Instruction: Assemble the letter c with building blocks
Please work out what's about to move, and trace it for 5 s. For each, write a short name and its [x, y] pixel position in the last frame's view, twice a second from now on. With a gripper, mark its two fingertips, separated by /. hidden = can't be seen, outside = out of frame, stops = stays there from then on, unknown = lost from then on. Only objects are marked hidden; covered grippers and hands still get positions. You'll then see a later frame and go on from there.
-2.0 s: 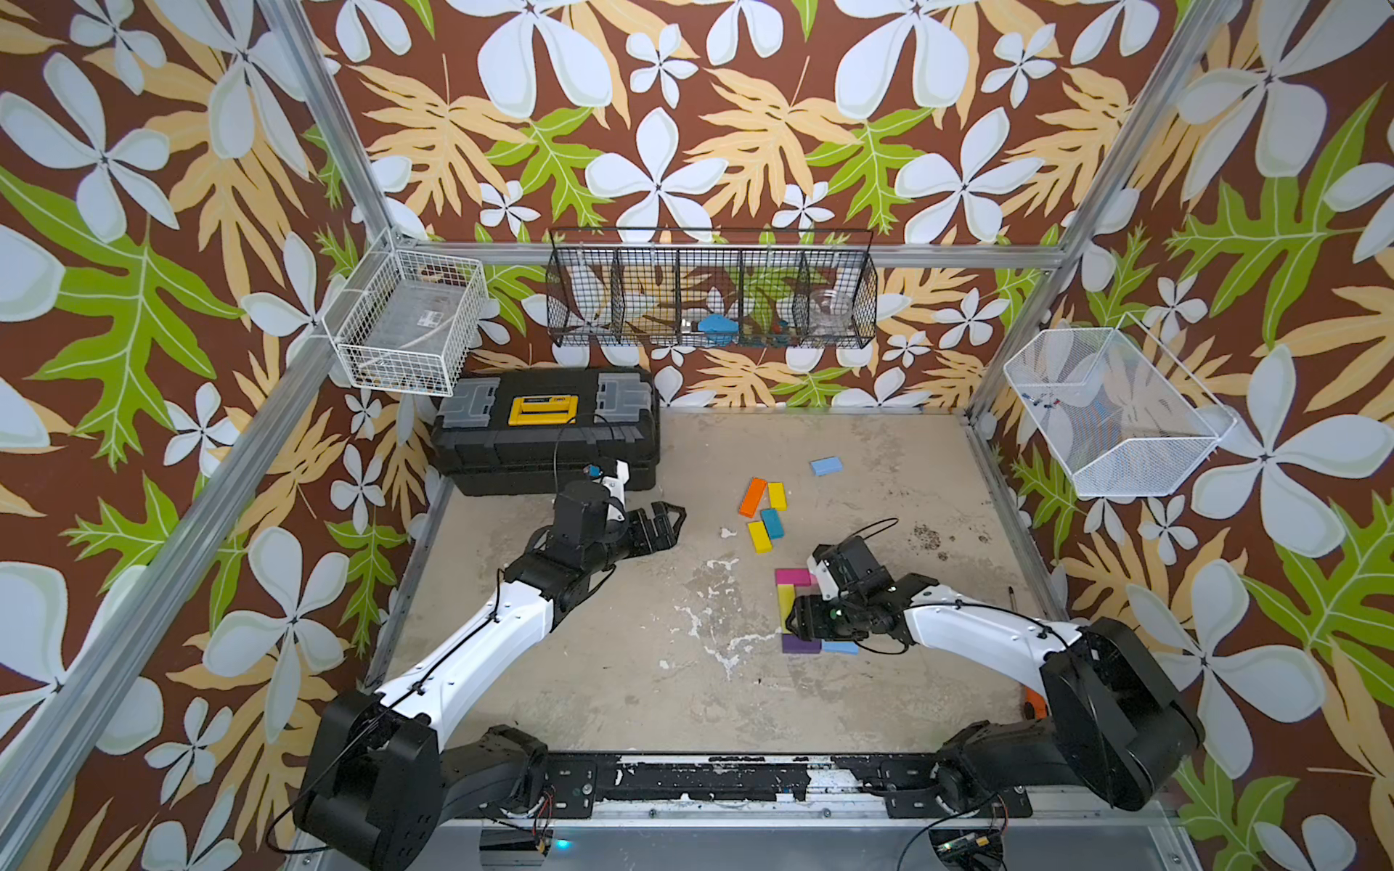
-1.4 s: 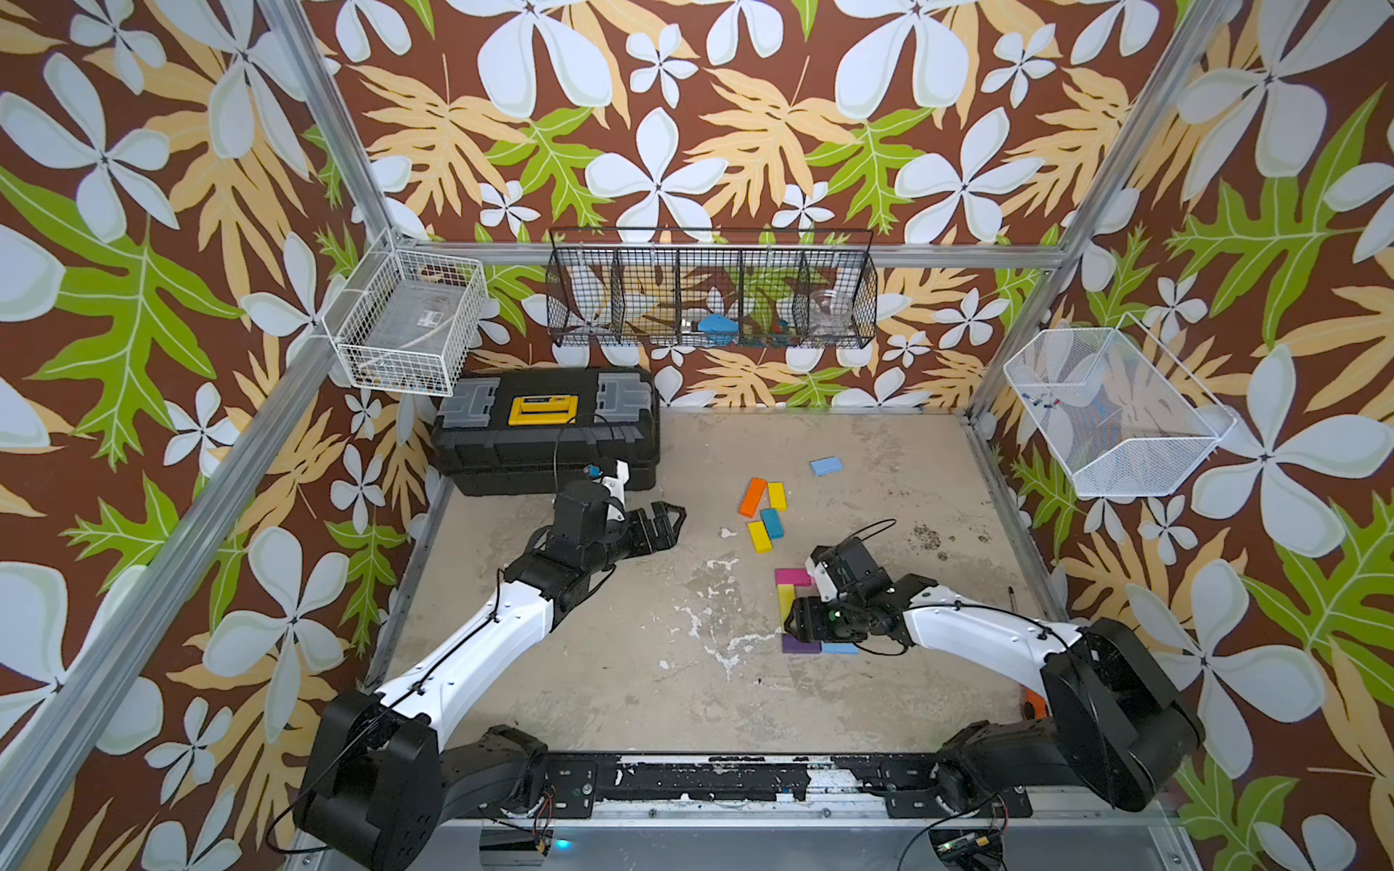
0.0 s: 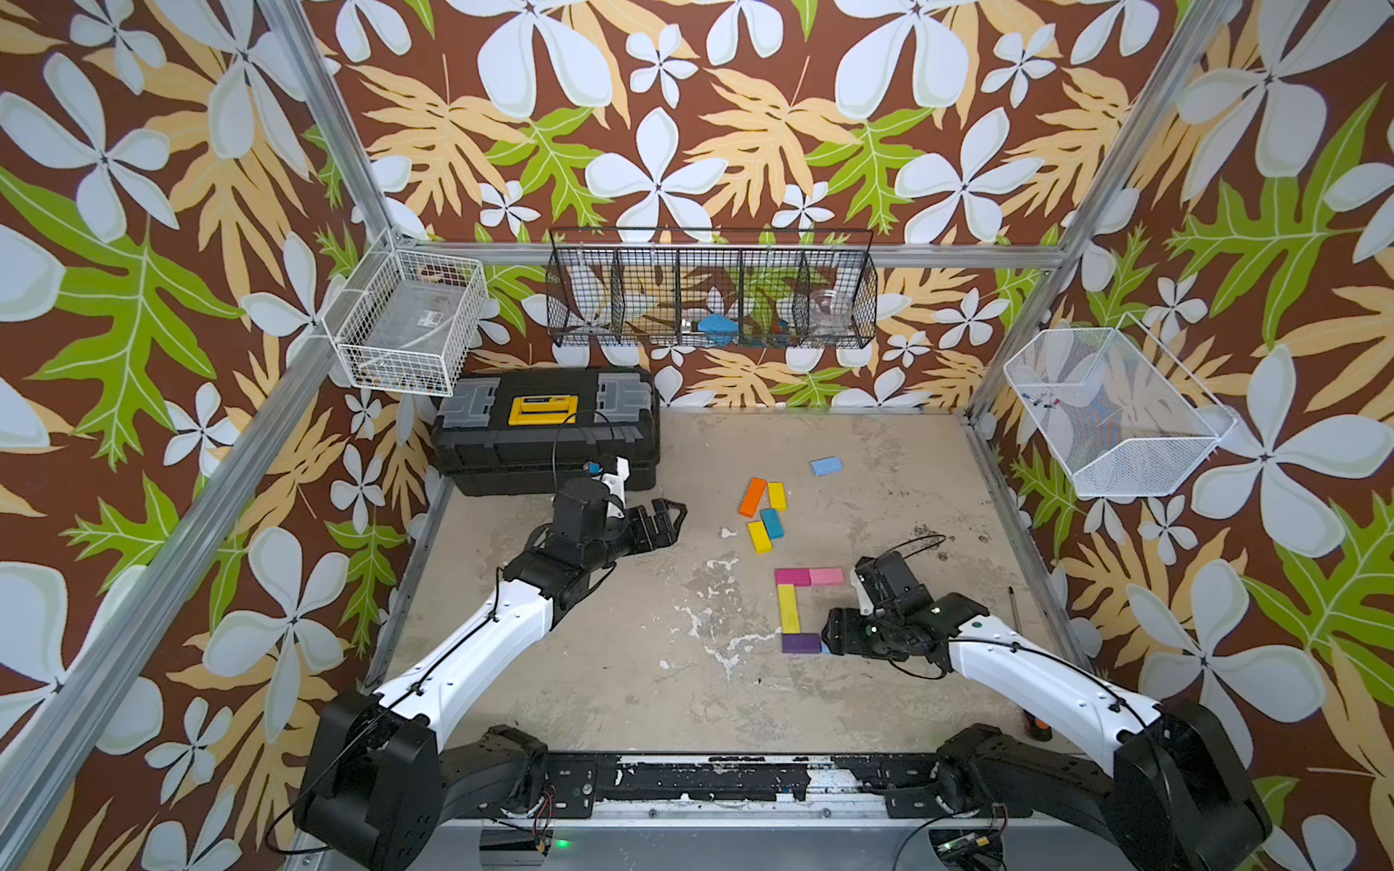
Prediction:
yellow block: [758, 536] [758, 536] [758, 536] [758, 536] [758, 536] [758, 536] hidden hidden hidden [725, 580] [725, 581]
robot's left gripper: [641, 519]/[684, 509] [641, 517]/[685, 507] [641, 517]/[684, 507] [641, 518]/[684, 508] [641, 521]/[686, 510] [640, 522]/[686, 511] [638, 522]/[683, 511] [638, 520]/[683, 508] [625, 515]/[670, 501] [606, 514]/[649, 497] [608, 521]/[651, 503]
robot's right gripper: [823, 637]/[861, 642] [821, 641]/[859, 647] [817, 639]/[854, 645] [817, 630]/[854, 636] [798, 511]/[834, 519] [767, 516]/[797, 519] [749, 543]/[778, 543] [747, 541]/[769, 539] [745, 556]/[757, 553] [717, 587]/[728, 579] [722, 595]/[745, 577]

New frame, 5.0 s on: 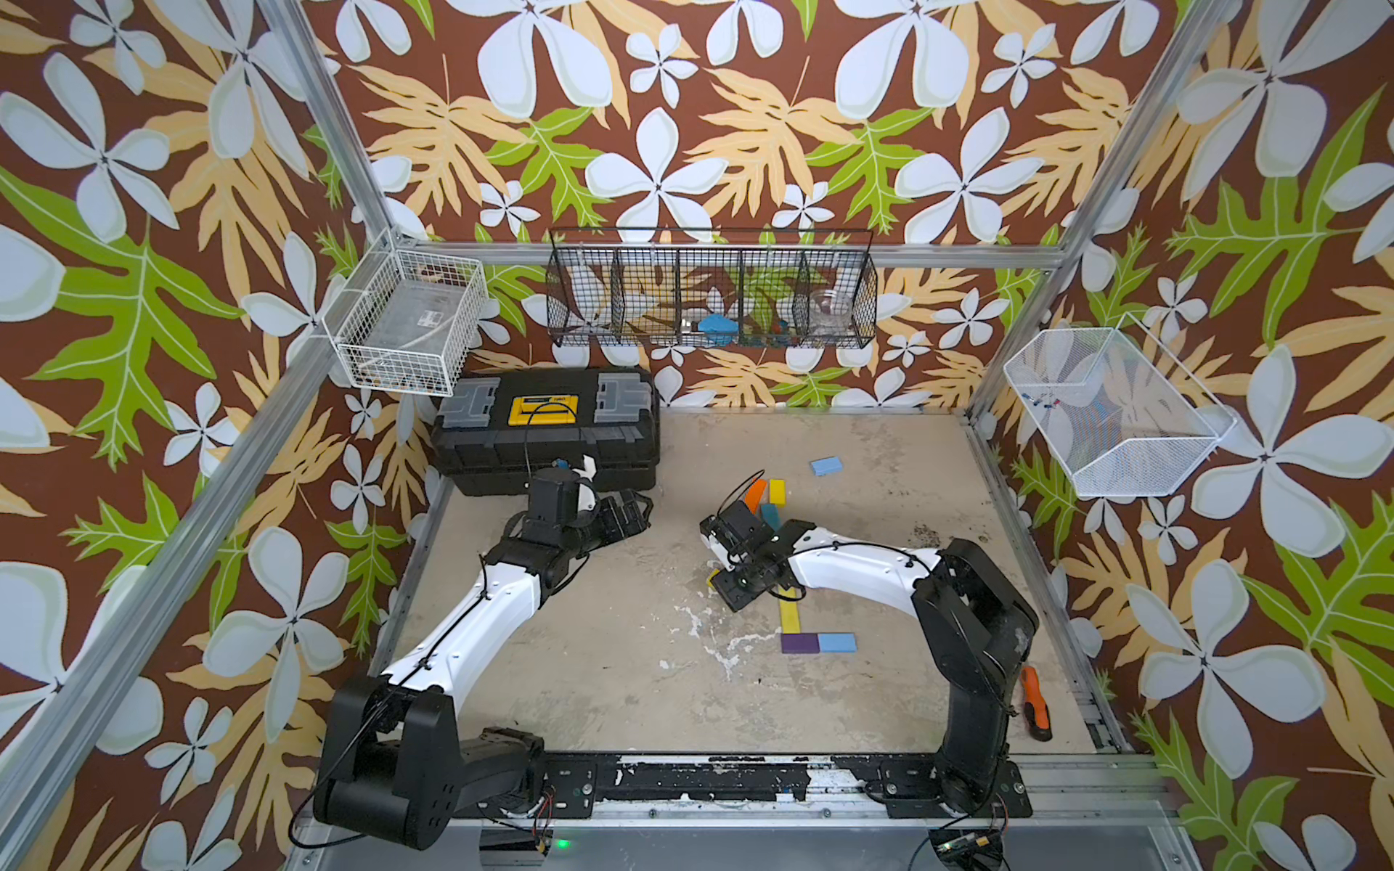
robot's left gripper: [608, 521]/[651, 503] [609, 521]/[651, 503] [609, 521]/[651, 503] [609, 524]/[651, 506] [610, 526]/[651, 507] [611, 525]/[652, 506] [614, 521]/[654, 503] [617, 524]/[657, 505] [620, 522]/[659, 503] [615, 513]/[655, 495] [566, 506]/[607, 483]
robot's right gripper: [722, 595]/[745, 577] [725, 598]/[748, 579] [729, 592]/[752, 573] [733, 591]/[757, 573] [738, 590]/[761, 572] [741, 588]/[765, 571] [747, 510]/[777, 504] [754, 511]/[781, 508] [762, 523]/[777, 520] [750, 517]/[763, 514] [677, 579]/[687, 568]

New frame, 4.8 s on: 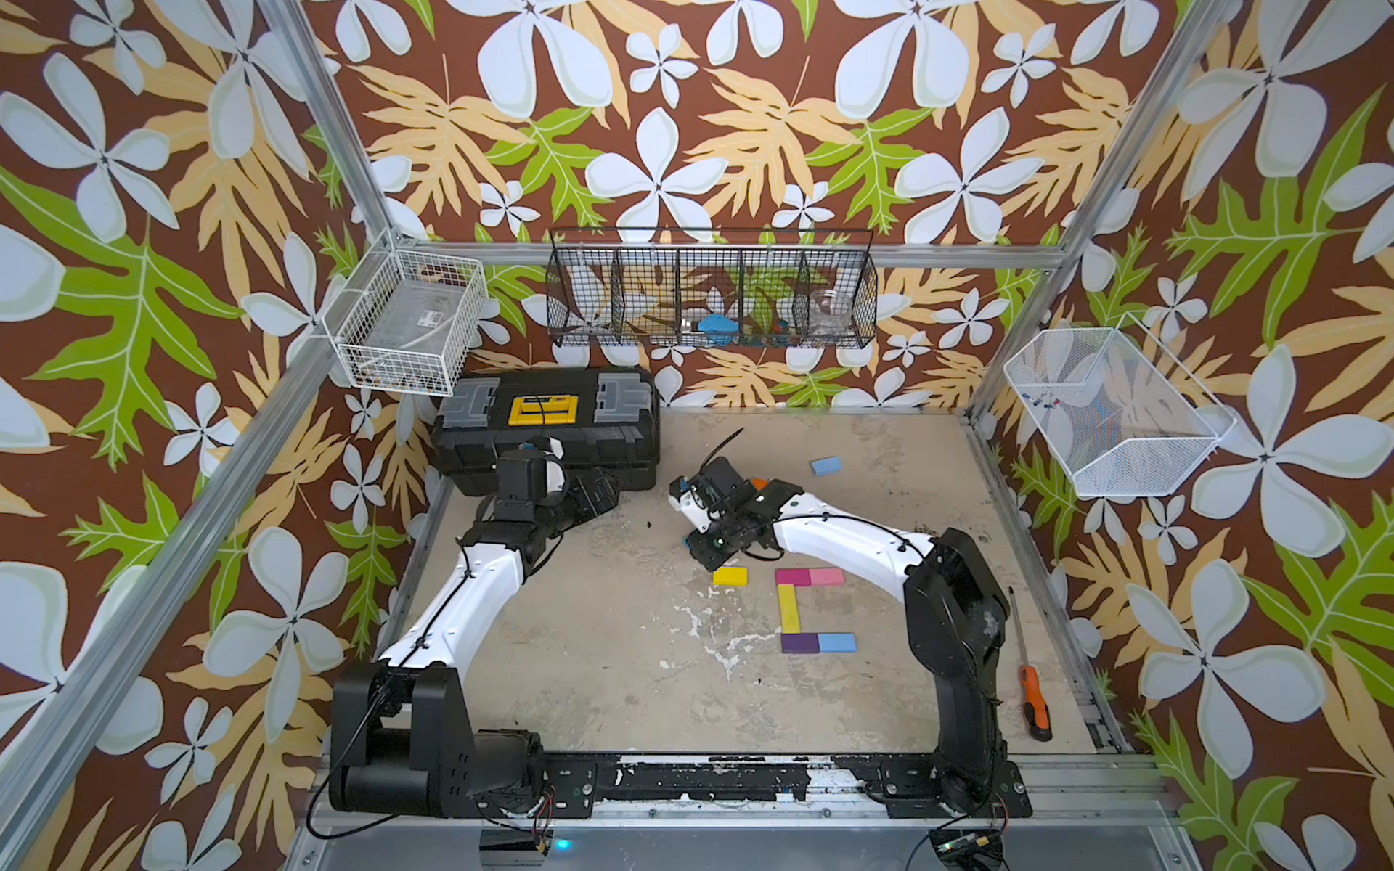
robot's left gripper: [579, 503]/[620, 482] [569, 517]/[609, 493] [575, 528]/[614, 505] [642, 554]/[689, 552] [651, 564]/[700, 579] [662, 578]/[706, 605] [654, 579]/[696, 606] [657, 586]/[694, 609] [661, 580]/[691, 591] [674, 575]/[704, 579] [669, 579]/[706, 583]
robot's right gripper: [694, 554]/[705, 545] [669, 599]/[677, 586] [663, 582]/[679, 558] [746, 545]/[773, 535] [762, 561]/[793, 558] stops

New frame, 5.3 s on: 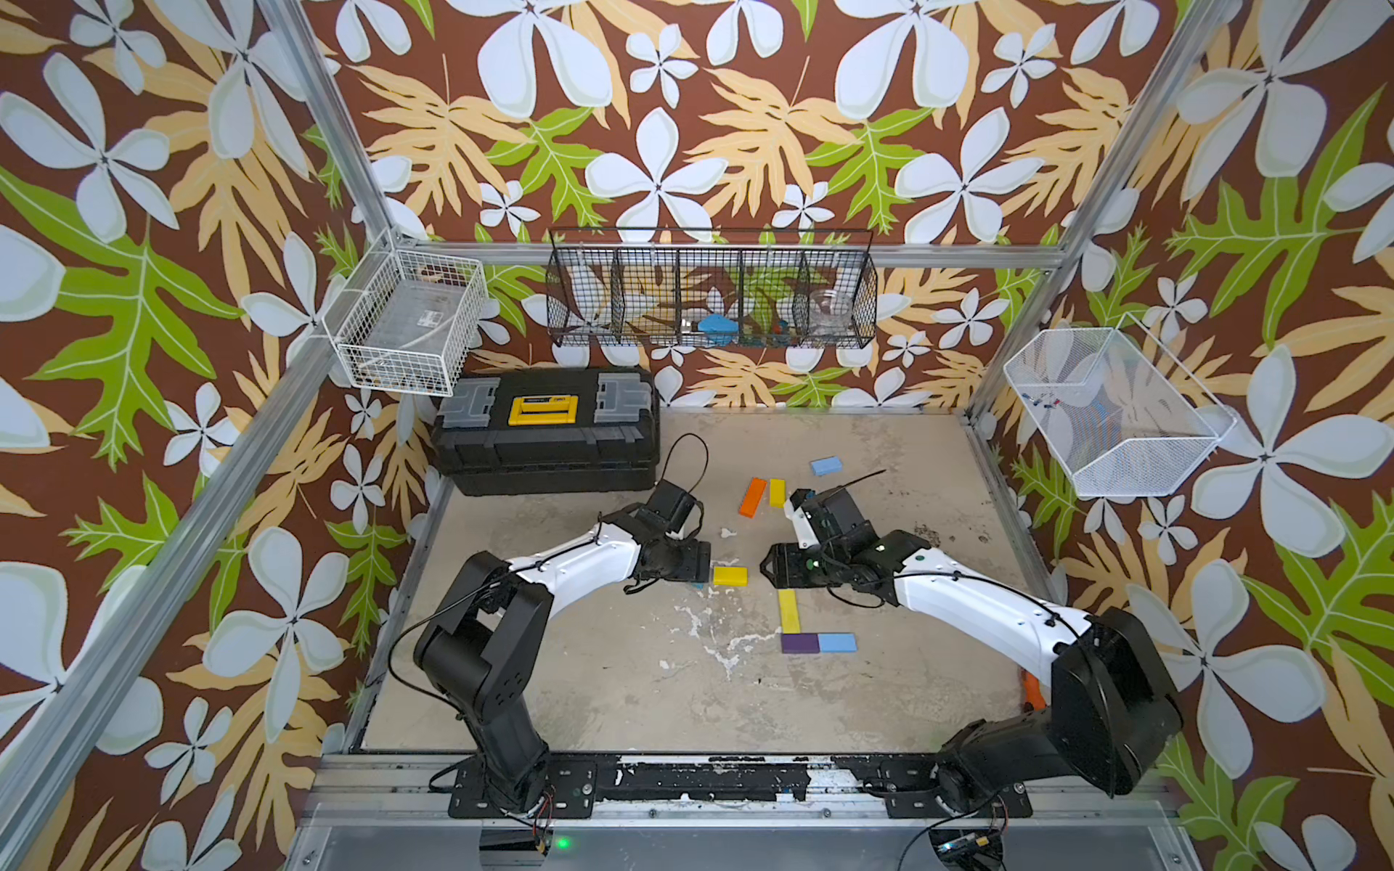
robot's left gripper: [663, 568]/[707, 569] [654, 571]/[699, 561] [643, 554]/[679, 534] [643, 559]/[676, 535] [662, 568]/[694, 545] [671, 576]/[703, 553] [677, 581]/[709, 558] [681, 587]/[712, 564] [674, 562]/[707, 541] [677, 574]/[709, 551] [683, 580]/[714, 556]
robot's right gripper: [761, 569]/[790, 568] [742, 578]/[769, 576] [687, 597]/[714, 589] [691, 587]/[718, 580] [737, 572]/[764, 570] [737, 574]/[765, 571] [737, 576]/[764, 574] [735, 577]/[763, 574] [724, 587]/[750, 584] [713, 593]/[740, 589] [710, 597]/[736, 592]

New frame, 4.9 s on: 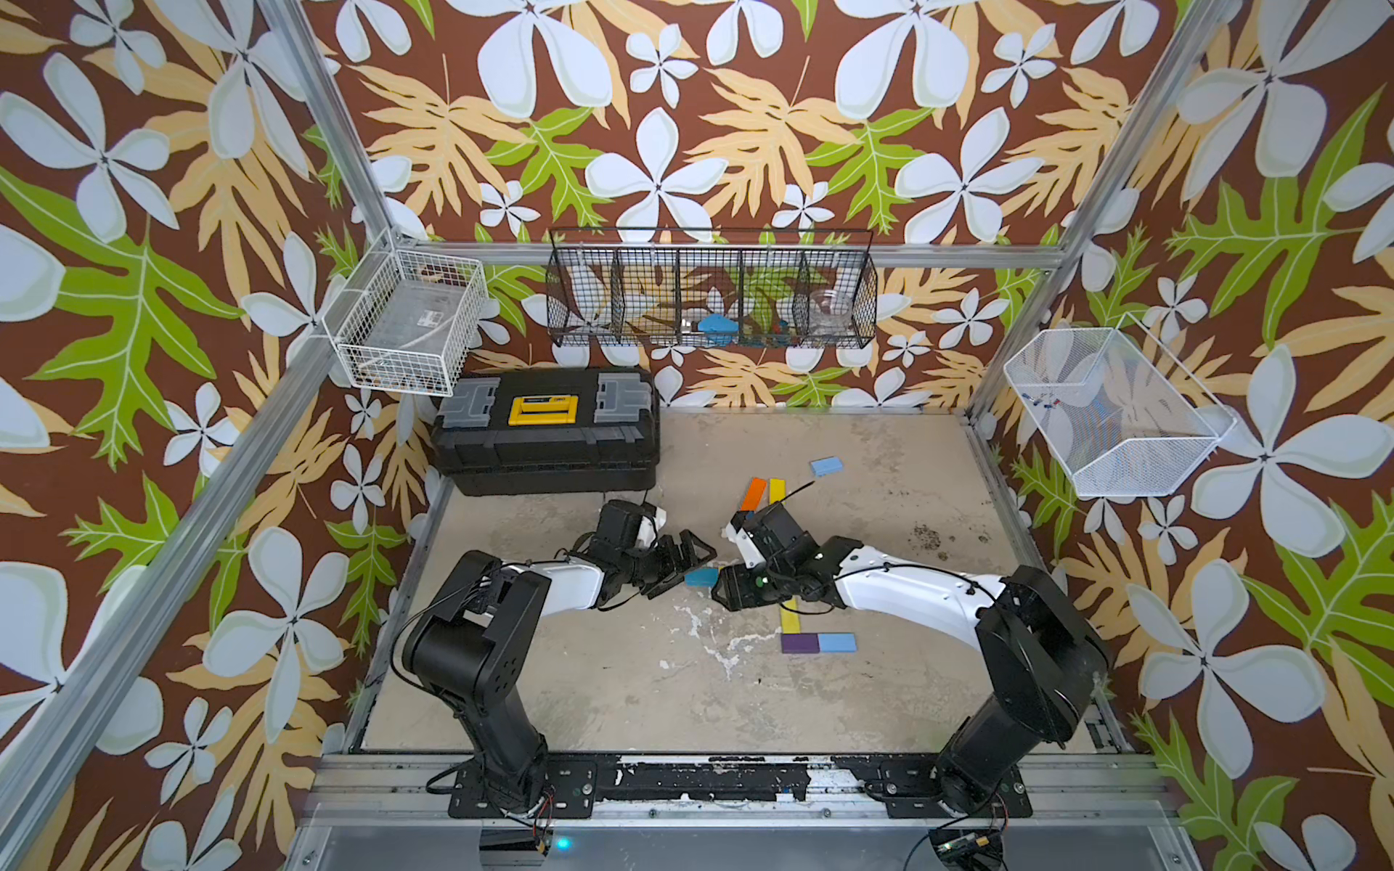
robot's left gripper: [683, 577]/[715, 554] [658, 558]/[687, 531] [644, 556]/[674, 528] [646, 558]/[675, 530] [646, 558]/[675, 530] [646, 559]/[675, 531] [646, 560]/[675, 532] [650, 543]/[680, 518] stops
robot's right gripper: [712, 596]/[739, 591] [692, 598]/[719, 593] [684, 595]/[712, 589] [696, 558]/[723, 552] [698, 566]/[724, 561] [697, 568]/[723, 563] [695, 566]/[721, 561] [729, 494]/[759, 496] [740, 491]/[769, 496] [735, 488]/[761, 492] [743, 501]/[769, 502]

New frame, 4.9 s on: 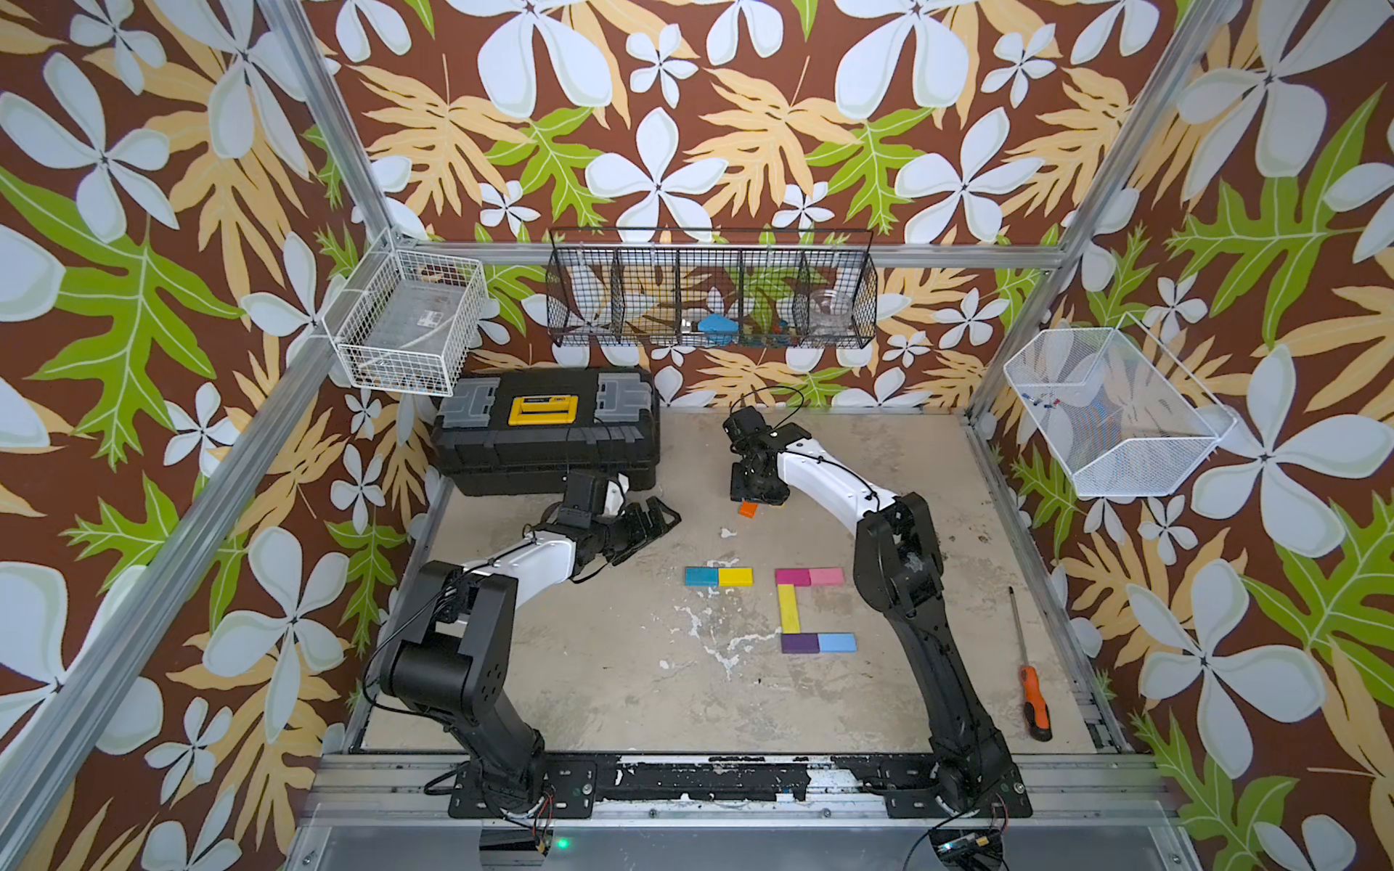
robot's left gripper: [645, 541]/[679, 518] [639, 562]/[675, 541] [641, 543]/[677, 524] [640, 546]/[677, 527] [641, 547]/[677, 528] [649, 529]/[690, 516] [691, 483]/[734, 492] [719, 484]/[754, 499] [723, 491]/[757, 508] [727, 497]/[753, 510] [733, 509]/[750, 518]
robot's right gripper: [739, 495]/[765, 497] [745, 508]/[774, 507] [740, 499]/[768, 497] [759, 505]/[787, 504] [748, 508]/[775, 506] [734, 478]/[763, 478] [796, 499]/[825, 507] [815, 510]/[841, 523] stops

